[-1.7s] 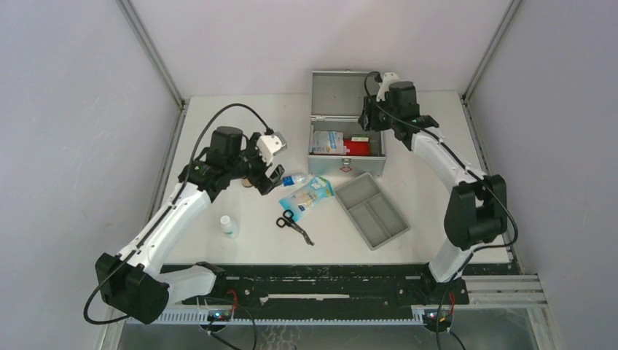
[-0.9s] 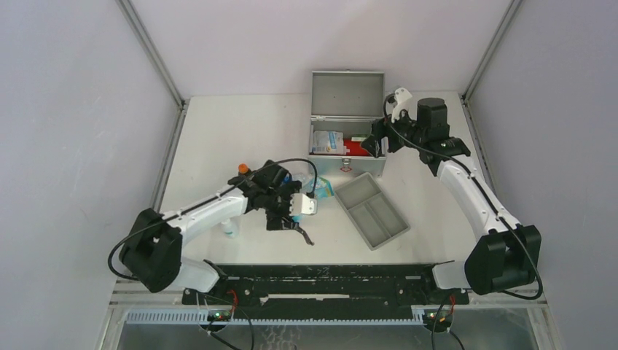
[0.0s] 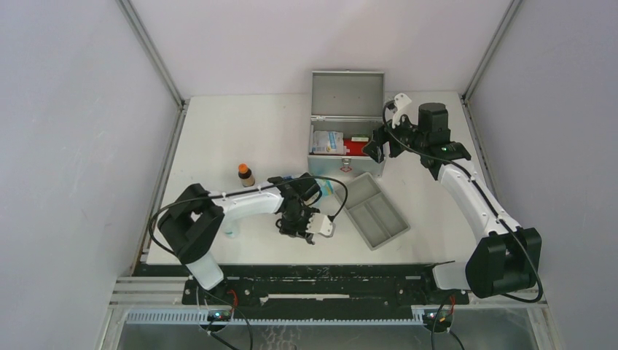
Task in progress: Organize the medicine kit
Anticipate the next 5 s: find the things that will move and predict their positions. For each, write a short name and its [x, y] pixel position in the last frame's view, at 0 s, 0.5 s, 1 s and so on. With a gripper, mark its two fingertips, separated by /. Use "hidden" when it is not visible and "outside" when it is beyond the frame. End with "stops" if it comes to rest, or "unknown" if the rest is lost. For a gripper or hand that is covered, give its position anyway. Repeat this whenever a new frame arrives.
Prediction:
black scissors: [295, 227] [294, 228] [294, 228] [294, 228] [294, 228] [294, 228] [294, 228] [294, 226] [296, 223] [308, 222] [313, 225]
robot's left gripper: [298, 224]/[294, 236] [308, 227]/[308, 234] [319, 215]/[321, 228] [271, 159]/[287, 182] [210, 133]/[239, 141] [200, 125]/[231, 132] stops
robot's right gripper: [364, 149]/[381, 136] [364, 149]/[381, 136] [369, 146]/[386, 135] [349, 165]/[364, 151] [310, 225]/[317, 206] [298, 235]/[304, 219] [298, 234]/[301, 225] [300, 231]/[302, 225] [303, 226]/[304, 223] [314, 223]/[315, 221] [319, 228]/[319, 226]

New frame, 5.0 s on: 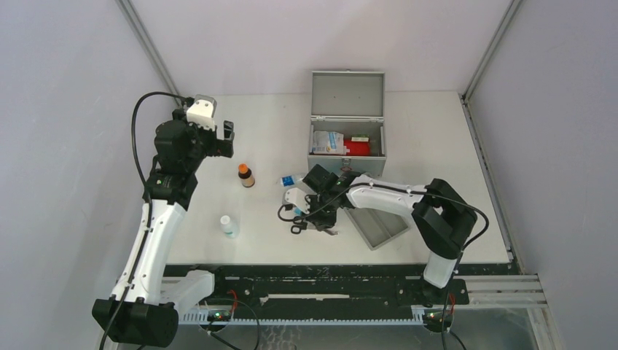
black scissors: [313, 225] [318, 206] [330, 156] [347, 145] stops
light blue plastic packet: [315, 195] [316, 199] [317, 199] [317, 199] [317, 199] [317, 199] [317, 200] [317, 200] [314, 203] [302, 222] [299, 229]
robot's right gripper: [319, 228]/[319, 226] [323, 213]/[323, 211] [339, 151]/[339, 149] [354, 135]/[354, 135] [352, 149]/[352, 148] [351, 143]/[354, 127] [334, 181]/[333, 153] [325, 206]/[320, 182] [320, 207]/[319, 195] [305, 226]/[306, 214] [309, 236]/[308, 219]

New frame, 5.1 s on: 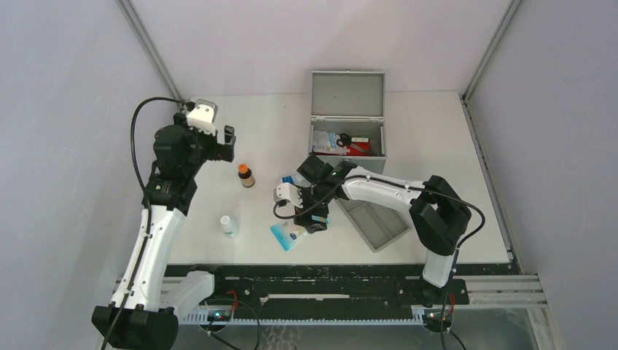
light blue plastic packet: [298, 229] [298, 229] [299, 229] [304, 216] [325, 175] [343, 142] [350, 145] [352, 149] stops
robot's left gripper: [203, 128]/[234, 136] [203, 128]/[234, 136] [203, 128]/[234, 136] [203, 128]/[234, 136] [204, 128]/[235, 136] [202, 128]/[233, 136] [202, 128]/[233, 136] [202, 127]/[233, 136] [202, 128]/[233, 137] [210, 145]/[238, 156] [222, 161]/[246, 173]
robot's right gripper: [310, 231]/[308, 211] [312, 230]/[305, 208] [311, 228]/[306, 215] [313, 216]/[312, 211] [338, 173]/[339, 168] [357, 134]/[358, 130] [361, 150]/[362, 144] [362, 154]/[365, 144] [362, 152]/[367, 132] [364, 138]/[376, 115] [363, 152]/[380, 130]

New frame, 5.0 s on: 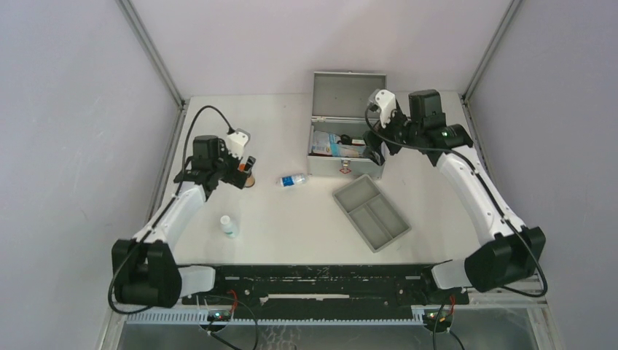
brown bottle with orange cap: [246, 176] [247, 176] [252, 176] [276, 179] [300, 182] [312, 180] [324, 181] [367, 193] [385, 206] [384, 207] [380, 208]
robot's left gripper: [223, 162]/[246, 175] [233, 166]/[250, 176] [243, 172]/[249, 176] [260, 169]/[265, 175] [296, 179]/[298, 186] [305, 175]/[307, 182] [302, 167]/[307, 184] [283, 151]/[296, 173] [279, 149]/[294, 172] stops
robot's right gripper: [363, 154]/[380, 132] [365, 163]/[384, 141] [361, 165]/[377, 143] [335, 180]/[345, 155] [314, 193]/[316, 167] [310, 196]/[309, 181] [321, 189]/[322, 178] [372, 209]/[377, 200] [390, 219]/[396, 211] [386, 218]/[394, 210] [383, 217]/[390, 210]

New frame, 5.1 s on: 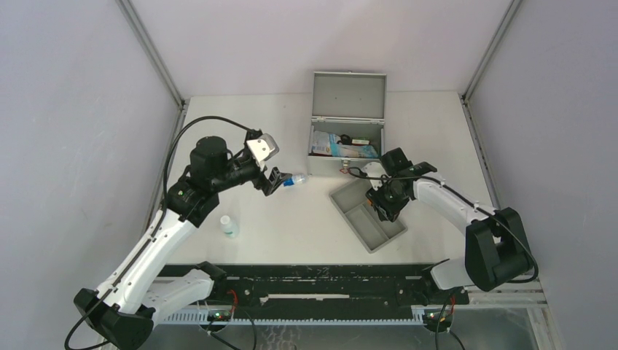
brown bottle with orange cap: [380, 209] [382, 211] [389, 213] stops
white plastic bottle: [229, 226] [229, 226] [229, 226] [229, 226] [229, 226] hidden hidden [229, 226] [242, 223] [267, 212] [295, 197]
robot's left gripper: [277, 150]/[292, 173] [277, 150]/[291, 173] [277, 150]/[291, 173] [277, 150]/[291, 174] [271, 153]/[288, 178] [249, 171]/[266, 194] [221, 210]/[236, 231] [222, 220]/[230, 232] [228, 223]/[232, 229] [260, 206]/[263, 213] [292, 192]/[293, 199]
robot's right gripper: [382, 218]/[389, 210] [385, 220]/[393, 212] [389, 221]/[397, 214] [388, 224]/[398, 214] [381, 202]/[395, 188] [370, 181]/[390, 159] [367, 183]/[386, 161] [367, 183]/[386, 162] [363, 186]/[381, 164] [339, 198]/[348, 172] [318, 205]/[318, 179]

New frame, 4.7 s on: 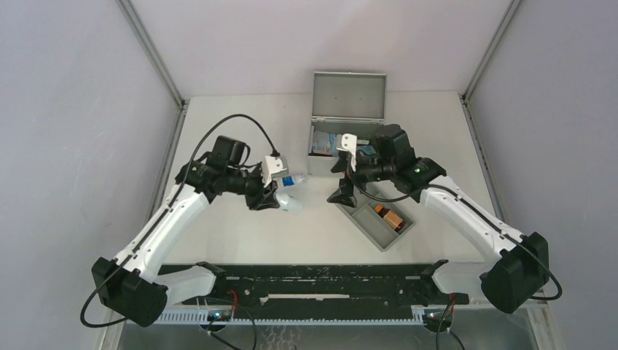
white plastic bottle: [287, 202] [303, 192] [309, 189] [319, 189] [353, 200] [365, 213] [374, 224] [377, 226] stops
robot's left gripper: [278, 197]/[280, 205] [299, 188]/[300, 196] [303, 185]/[303, 193] [301, 179]/[303, 196] [285, 162]/[295, 188] [281, 159]/[293, 185] [280, 160]/[293, 187] [280, 159]/[292, 187] [277, 157]/[290, 185] [276, 159]/[290, 188] [271, 157]/[286, 184]
robot's right gripper: [327, 200]/[331, 172] [313, 207]/[312, 183] [310, 203]/[309, 188] [315, 200]/[315, 188] [354, 207]/[357, 197] [373, 224]/[378, 214] [374, 229]/[379, 220] [373, 234]/[379, 224] [374, 236]/[380, 224] [373, 236]/[380, 224] [372, 230]/[383, 213]

